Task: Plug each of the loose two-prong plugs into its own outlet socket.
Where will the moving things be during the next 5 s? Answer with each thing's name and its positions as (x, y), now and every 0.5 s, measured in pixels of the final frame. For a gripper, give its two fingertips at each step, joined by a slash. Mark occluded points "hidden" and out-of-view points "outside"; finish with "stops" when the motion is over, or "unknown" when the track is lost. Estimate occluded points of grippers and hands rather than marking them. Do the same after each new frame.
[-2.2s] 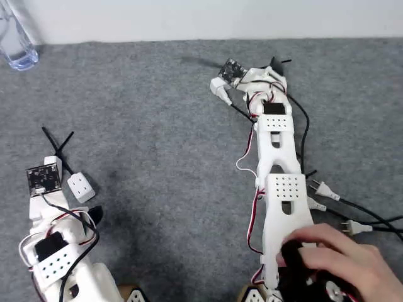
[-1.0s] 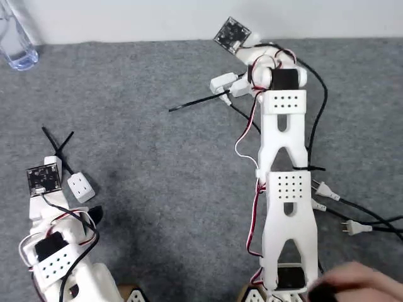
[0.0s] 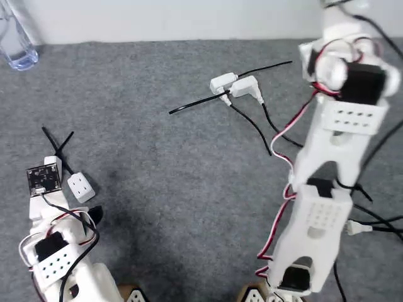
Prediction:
white socket with black cord: hidden hidden hidden hidden (39, 206) (39, 206) (39, 206) hidden (27, 204) stops
left gripper: (73, 206)/(101, 206) (73, 206)/(101, 206) (72, 206)/(100, 206) (68, 200)/(91, 196) (9, 187)/(25, 180) (13, 169)/(40, 171) (35, 171)/(61, 181) (42, 165)/(64, 173) (52, 154)/(69, 160) (127, 153)/(139, 168) (182, 180)/(186, 199)
right gripper: (322, 85)/(345, 79) (309, 126)/(327, 123) (273, 177)/(283, 174) (266, 191)/(276, 187) (265, 191)/(275, 187) (265, 191)/(275, 187) (264, 192)/(274, 188) (263, 192)/(273, 188) (263, 192)/(273, 188) (281, 187)/(291, 185) (296, 187)/(307, 187)

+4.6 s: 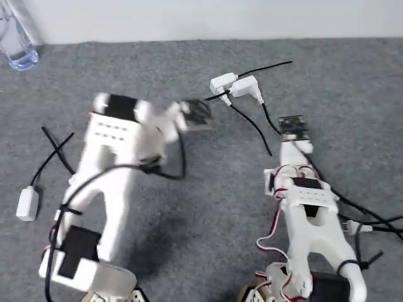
white socket with black cord: hidden hidden hidden hidden hidden (217, 223) hidden hidden (207, 193) stops
left gripper: (144, 154)/(155, 171) (192, 186)/(194, 206) (201, 192)/(202, 212) (204, 214)/(212, 247) (204, 215)/(214, 250) (203, 206)/(212, 236) (202, 196)/(207, 221) (201, 187)/(203, 208) (200, 183)/(203, 206) (188, 179)/(202, 206) (152, 170)/(183, 177)
right gripper: (286, 186)/(296, 184) (299, 187)/(309, 188) stops

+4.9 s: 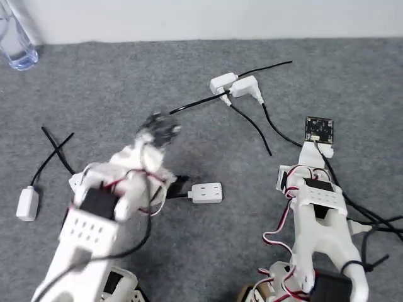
white two-prong plug: hidden hidden hidden (311, 204) (311, 204) (311, 204) (311, 206) (310, 215) (310, 220) stops
left gripper: (157, 169)/(188, 177) (132, 171)/(164, 174) (123, 171)/(154, 173) (124, 170)/(155, 172) (125, 170)/(156, 172) (126, 170)/(157, 173) (128, 171)/(159, 175) (130, 171)/(161, 176) (131, 171)/(162, 176) (133, 172)/(164, 177) (133, 172)/(165, 178)
right gripper: (299, 187)/(309, 188) (304, 181)/(315, 183) (324, 195)/(335, 190) (354, 222)/(362, 207) (365, 233)/(371, 213) (363, 235)/(367, 214) (361, 236)/(364, 215) (361, 232)/(364, 216) (359, 223)/(361, 212) (352, 207)/(352, 196) (353, 221)/(354, 210)

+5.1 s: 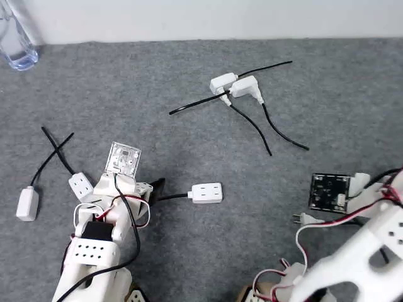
white two-prong plug: hidden (292, 179) hidden hidden (271, 179) (271, 179) hidden hidden hidden hidden hidden
left gripper: (133, 172)/(165, 179) (133, 172)/(165, 177) (133, 172)/(165, 177) (133, 172)/(165, 177) (134, 172)/(166, 177) (135, 172)/(166, 177) (135, 172)/(167, 178) (135, 172)/(167, 178) (135, 172)/(167, 178) (135, 172)/(167, 178) (151, 172)/(183, 180)
right gripper: (351, 223)/(353, 211) (295, 185)/(298, 174) (280, 185)/(284, 174) (273, 186)/(277, 171) (280, 184)/(284, 167) (282, 184)/(285, 167) (278, 185)/(282, 170) (277, 186)/(280, 174) (276, 186)/(279, 174) (274, 180)/(276, 169) (248, 187)/(253, 176)

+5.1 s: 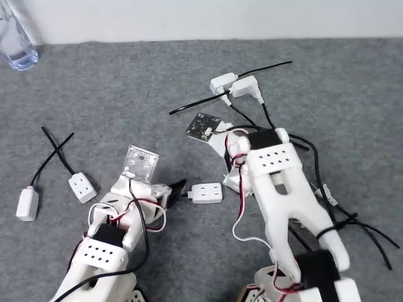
left gripper: (154, 172)/(186, 180) (164, 171)/(198, 180) (174, 170)/(209, 179) (175, 169)/(209, 180) (174, 167)/(207, 180) (175, 167)/(208, 177) (174, 166)/(207, 176) (173, 165)/(206, 176) stops
right gripper: (242, 188)/(249, 178) (237, 192)/(244, 182) (232, 196)/(239, 186) (222, 201)/(228, 191) (218, 201)/(225, 191) (218, 195)/(224, 185) (219, 197)/(225, 186) (220, 198)/(226, 187) (219, 197)/(226, 187) (219, 194)/(225, 184) (218, 192)/(224, 182)

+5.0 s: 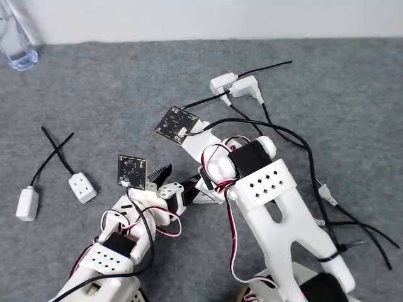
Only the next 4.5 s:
right gripper: (218, 192)/(224, 182) (241, 198)/(248, 188) (265, 204)/(272, 193) (285, 215)/(293, 198) (278, 213)/(284, 197) (269, 213)/(275, 196) (266, 208)/(273, 193) (267, 204)/(273, 190) stops

